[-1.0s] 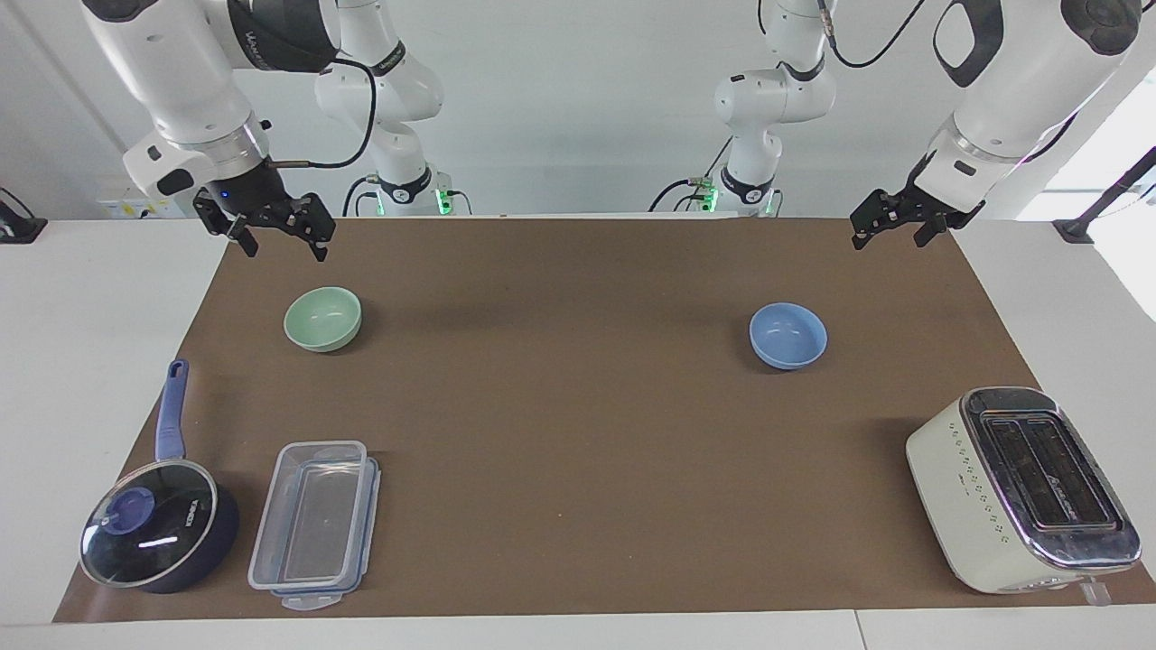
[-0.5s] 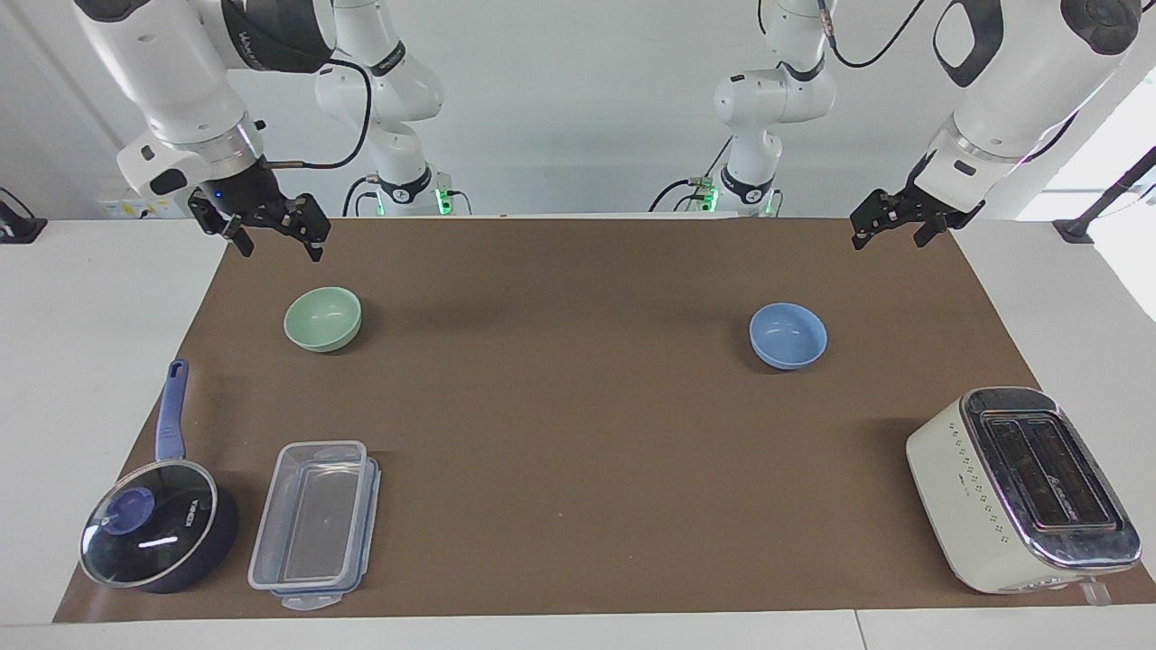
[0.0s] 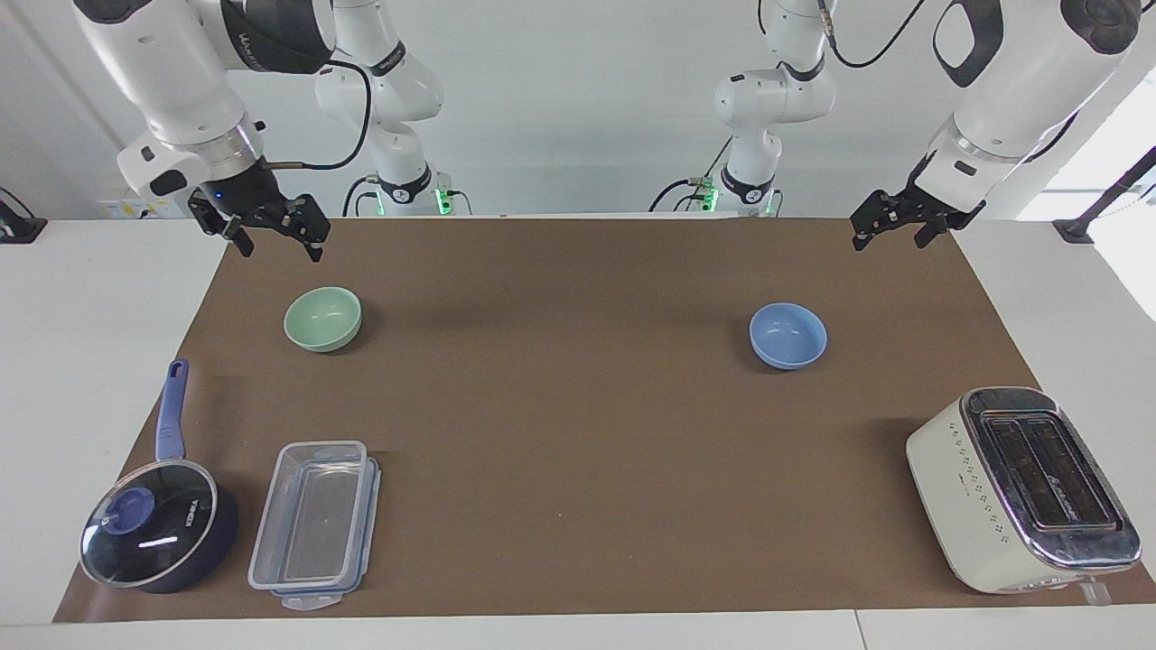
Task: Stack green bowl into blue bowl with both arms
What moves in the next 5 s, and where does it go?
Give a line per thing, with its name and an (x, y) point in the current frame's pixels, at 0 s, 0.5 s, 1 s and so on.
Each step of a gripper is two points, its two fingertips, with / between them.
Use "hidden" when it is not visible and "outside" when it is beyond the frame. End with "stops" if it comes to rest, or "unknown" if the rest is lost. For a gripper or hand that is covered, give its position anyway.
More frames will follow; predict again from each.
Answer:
green bowl: (323, 320) (323, 320) (323, 320) (323, 320) (323, 320) (324, 320) (324, 319) (319, 316) (337, 306) (449, 295) (547, 302)
blue bowl: (788, 336) (788, 336) (788, 336) (788, 336) (783, 337) (714, 337) (596, 328) (576, 334) stops
robot's left gripper: (861, 246)/(919, 243) (836, 298)/(889, 296) (800, 339)/(846, 342) (797, 338)/(835, 342) (816, 342)/(818, 342) (738, 338)/(740, 338) (630, 329)/(632, 329) (607, 335)/(610, 335) (652, 334)/(696, 328) (821, 304)/(872, 302) (859, 251)/(917, 250)
robot's right gripper: (251, 252)/(315, 257) (249, 258)/(311, 263) (259, 279)/(313, 283) (258, 297)/(307, 301) (266, 309)/(310, 313) (277, 316)/(308, 318) (293, 319)/(300, 319) (278, 316)/(281, 316) (297, 308)/(300, 308) (416, 302)/(419, 302) (514, 317)/(517, 316)

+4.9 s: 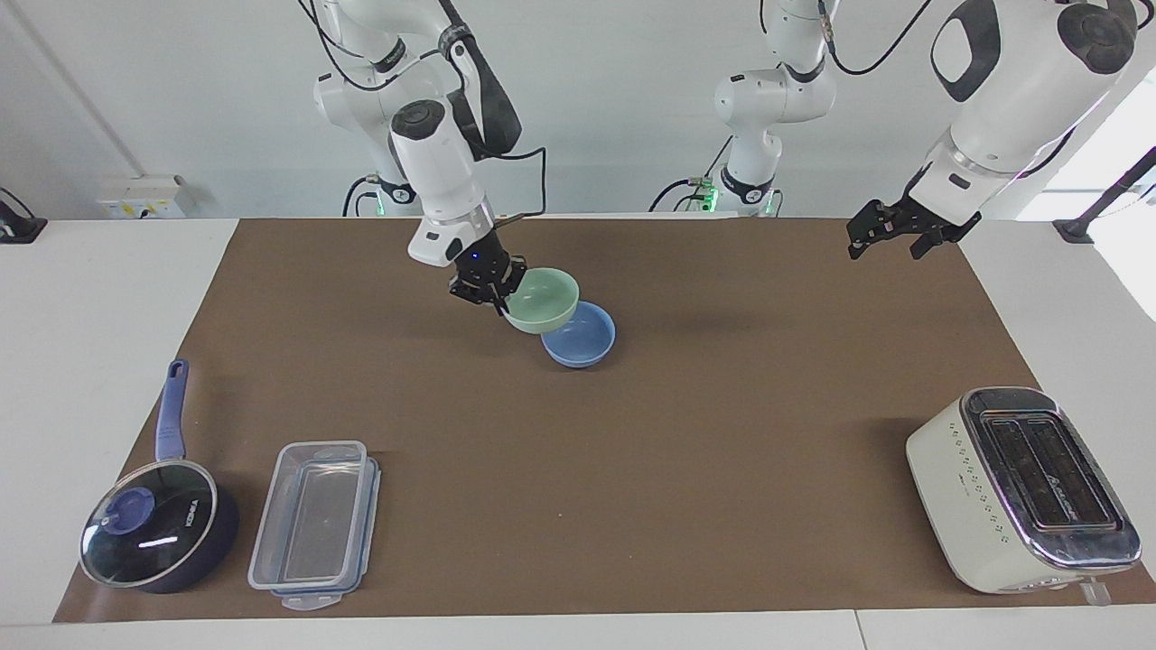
green bowl: (540, 300) (574, 312) (578, 314) (578, 324) stops
robot's right gripper: (500, 313)/(503, 312) (539, 325)/(541, 324) (542, 328)/(545, 327) (533, 330)/(553, 322) (450, 307)/(501, 295) (351, 288)/(405, 286) (319, 278)/(377, 278) (285, 269)/(348, 271) (286, 263)/(351, 264) (282, 252)/(346, 255) (279, 252)/(342, 256)

